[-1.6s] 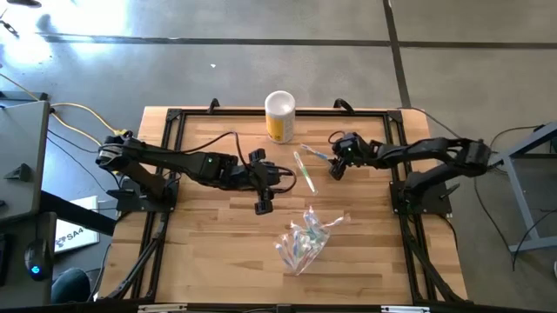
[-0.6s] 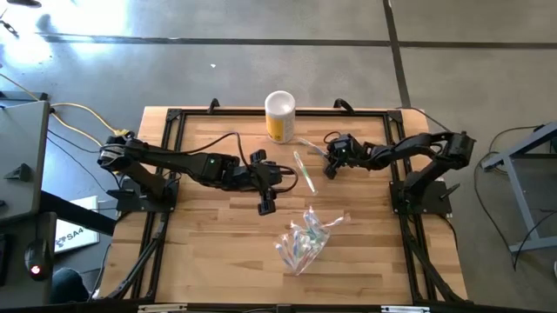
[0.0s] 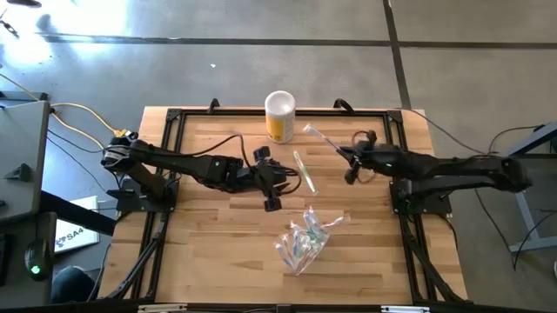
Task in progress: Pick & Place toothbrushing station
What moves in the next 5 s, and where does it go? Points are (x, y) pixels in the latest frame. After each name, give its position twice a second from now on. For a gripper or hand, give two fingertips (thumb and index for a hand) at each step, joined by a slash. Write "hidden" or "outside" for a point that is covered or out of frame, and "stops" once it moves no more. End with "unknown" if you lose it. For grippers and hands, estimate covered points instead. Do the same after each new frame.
wrapped blue toothbrush: (325, 140) (322, 158) (320, 177) (320, 183) (317, 190) (308, 221) (299, 251) (298, 267) (293, 264) (292, 257) (293, 252)
robot's left gripper: (285, 171)/(288, 183) (310, 160)/(314, 174) (323, 169)/(325, 183) (325, 173)/(327, 186) (325, 187)/(325, 188) (317, 197)/(317, 198) (300, 247)/(300, 248) (306, 270)/(306, 271) (299, 262)/(299, 262) (303, 259)/(304, 260) (305, 261)/(305, 262)
robot's right gripper: (337, 149)/(337, 148) (337, 168)/(337, 167) (328, 179)/(328, 178) (329, 187)/(330, 186) (329, 191)/(330, 189) (338, 185)/(343, 170) (344, 193)/(353, 170) (350, 201)/(357, 179) (353, 209)/(358, 186) stops

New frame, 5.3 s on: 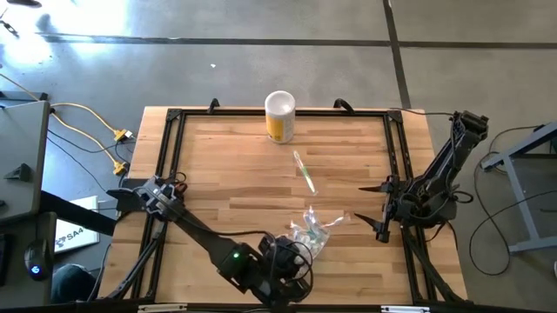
robot's left gripper: (305, 259)/(305, 260) (295, 257)/(295, 258) (299, 260)/(299, 261) (296, 262)/(300, 266) (297, 263)/(302, 268) (295, 256)/(300, 262) (295, 244)/(300, 251) (281, 197)/(285, 206) (275, 197)/(279, 206) (275, 205)/(277, 214) (275, 208)/(276, 217)
robot's right gripper: (354, 213)/(358, 190) (353, 213)/(358, 190) (353, 214)/(358, 191) (353, 214)/(358, 191) (353, 214)/(358, 191) (353, 214)/(358, 191) (353, 209)/(358, 185) (332, 191)/(335, 167) (298, 164)/(305, 148) (295, 165)/(305, 154) (297, 166)/(308, 155)

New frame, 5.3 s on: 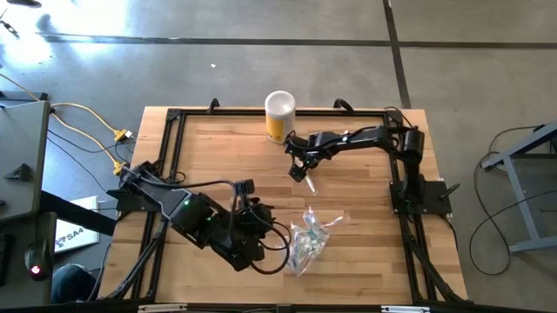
wrapped green toothbrush: (305, 173) (305, 174) (314, 168) (332, 163) (362, 213) (354, 230) (337, 234) (324, 232) (316, 228) (318, 228) (329, 230)
robot's left gripper: (273, 207)/(275, 216) (273, 207)/(275, 216) (274, 208)/(275, 217) (284, 208)/(286, 217) (285, 207)/(287, 217) (284, 204)/(287, 213) (286, 208)/(288, 218) (284, 211)/(285, 221) (246, 194)/(248, 203) (227, 195)/(229, 203) (234, 217)/(234, 225)
robot's right gripper: (299, 170)/(310, 159) (304, 167)/(309, 160) (308, 162)/(309, 162) (319, 151)/(319, 151) (360, 203)/(360, 203) (353, 228)/(353, 228) (331, 232)/(331, 231) (318, 225)/(318, 225) (313, 224)/(313, 224) (311, 225)/(311, 225) (329, 227)/(329, 227)

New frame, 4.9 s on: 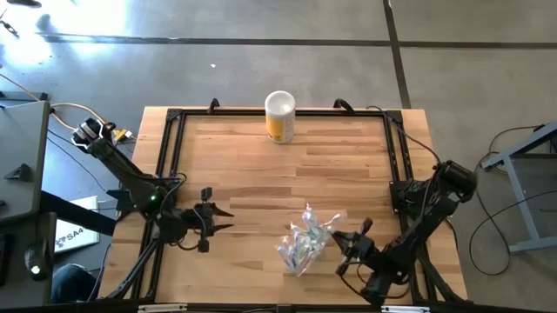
wrapped green toothbrush: (331, 231) (322, 230) (317, 233) stops
human hand: outside outside outside outside outside outside outside (8, 270)/(19, 261) (21, 247)/(39, 241) stops
robot's left gripper: (234, 217)/(234, 225) (234, 221)/(233, 229) (226, 231)/(223, 238) (221, 231)/(217, 238) (218, 229)/(215, 236) (210, 222)/(206, 229) (209, 212)/(206, 219) (209, 211)/(206, 218) stops
robot's right gripper: (328, 230)/(328, 229) (325, 230)/(326, 230) (323, 234)/(323, 234) (320, 238)/(321, 236) (327, 241)/(329, 232) (350, 211)/(350, 210) (361, 206)/(361, 206) (356, 200)/(356, 200) (351, 193)/(351, 192) (347, 184)/(347, 184) (347, 184)/(347, 184)

